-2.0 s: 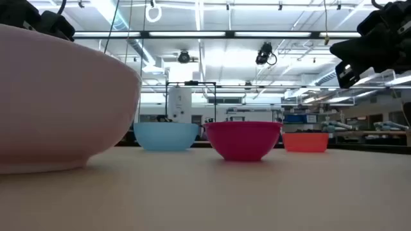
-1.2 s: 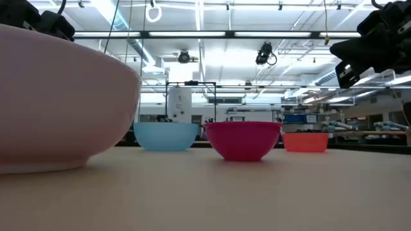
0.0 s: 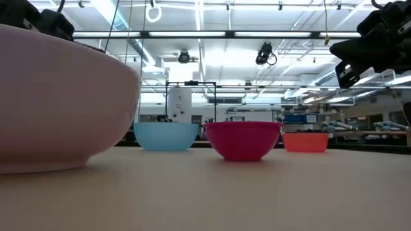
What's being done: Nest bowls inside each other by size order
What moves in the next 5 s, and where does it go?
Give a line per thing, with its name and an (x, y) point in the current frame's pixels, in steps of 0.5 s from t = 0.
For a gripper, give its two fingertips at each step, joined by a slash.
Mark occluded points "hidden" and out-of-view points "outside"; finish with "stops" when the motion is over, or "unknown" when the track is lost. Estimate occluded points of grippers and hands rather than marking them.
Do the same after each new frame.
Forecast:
light blue bowl: (166, 136) (166, 136) (166, 136) (166, 136) (166, 136) (166, 136) (166, 136) (166, 136) (164, 105) (103, 27) (65, 65)
robot's left gripper: (101, 63)/(100, 62) (111, 63)/(111, 62) (112, 61)/(112, 60) (115, 80)/(116, 79) (106, 71)/(107, 69) (86, 103)/(95, 95) (85, 110)/(95, 104) (86, 113)/(97, 108) (83, 117)/(95, 107) (86, 105)/(96, 92) (86, 105)/(97, 92)
robot's right gripper: (332, 50)/(330, 52) (332, 50)/(330, 52) (317, 56)/(317, 58) (280, 68)/(280, 69) (215, 80)/(217, 82) (196, 91)/(206, 96) (195, 116)/(210, 121) (184, 125)/(199, 130) (183, 109)/(184, 110) (125, 42)/(126, 43) (105, 60)/(112, 70)

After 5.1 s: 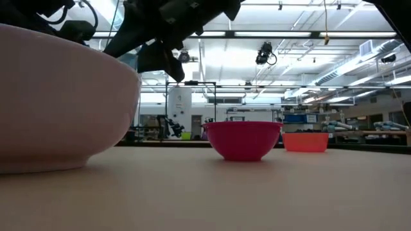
light blue bowl: (59, 78) (50, 73) stops
dark blue patterned bowl: hidden hidden hidden hidden hidden hidden hidden hidden (373, 90) (208, 14) (86, 15)
robot's left gripper: (86, 105)/(97, 92) (85, 107)/(96, 95) (87, 117)/(98, 107) (88, 125)/(100, 114) (72, 141)/(85, 131) (67, 148)/(80, 141) (84, 140)/(94, 135) (91, 138)/(101, 133) (91, 138)/(103, 132) (94, 134)/(107, 129) (97, 85)/(104, 81)
robot's right gripper: (103, 58)/(115, 74) (188, 72)/(204, 78) (287, 103)/(300, 102) (309, 134)/(326, 132) (317, 143)/(323, 143) (319, 116)/(325, 118) (380, 92)/(386, 100) outside outside (201, 30)/(202, 32) (98, 33)/(100, 35)

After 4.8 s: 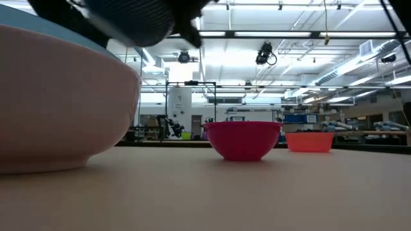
dark blue patterned bowl: (127, 11) (56, 27) (46, 53) hidden hidden hidden hidden hidden hidden hidden hidden
orange bowl: (310, 142) (310, 142) (310, 142) (310, 142) (310, 142) (310, 142) (310, 142) (291, 137) (190, 27) (100, 36) hidden
robot's left gripper: (99, 97)/(107, 92) (95, 84)/(102, 80) (95, 84)/(103, 80) (94, 84)/(103, 78) (99, 81)/(109, 75) (99, 79)/(109, 72) (102, 82)/(110, 77) (113, 73)/(123, 59) (113, 37)/(117, 22) (111, 36)/(114, 21) (104, 31)/(104, 15)
robot's right gripper: (139, 35)/(140, 37) (73, 49)/(75, 51) (71, 67)/(74, 71) (80, 76)/(83, 80) (84, 52)/(101, 68) (220, 88)/(228, 90) (296, 138)/(304, 137) (282, 132)/(282, 132) outside (76, 11)/(77, 12) (27, 48)/(39, 59)

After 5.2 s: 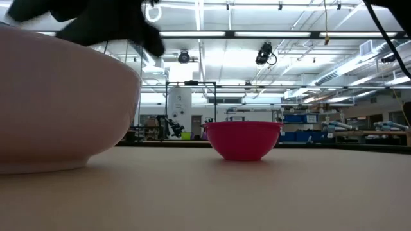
magenta bowl: (242, 140) (242, 140) (247, 140) (156, 52) (105, 53) (58, 61) (45, 63) stops
robot's left gripper: (101, 32)/(102, 16) (83, 28)/(83, 8) (70, 38)/(69, 20) (67, 31)/(66, 11) (75, 32)/(76, 13) (76, 34)/(77, 16) (99, 43)/(101, 32) (169, 55)/(170, 51) (148, 17)/(148, 17) (126, 74)/(126, 74) (116, 50)/(116, 50)
robot's right gripper: (22, 25)/(52, 52) (218, 95)/(228, 96) (233, 151)/(239, 150) (126, 26)/(127, 29) outside outside/(81, 39) (181, 2)/(196, 19) (244, 33)/(247, 47) (284, 1)/(284, 2) (302, 38)/(302, 38) (318, 22)/(318, 23)

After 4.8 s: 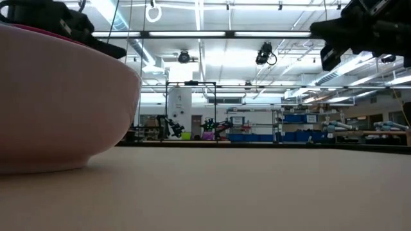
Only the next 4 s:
robot's left gripper: (123, 60)/(123, 60) (99, 43)/(99, 43) (105, 55)/(105, 55) (100, 56)/(100, 56) (102, 58)/(102, 58) stops
robot's right gripper: (310, 28)/(310, 28) (336, 6)/(336, 6) (338, 28)/(338, 28) (347, 28)/(347, 28) (346, 27)/(344, 29) stops

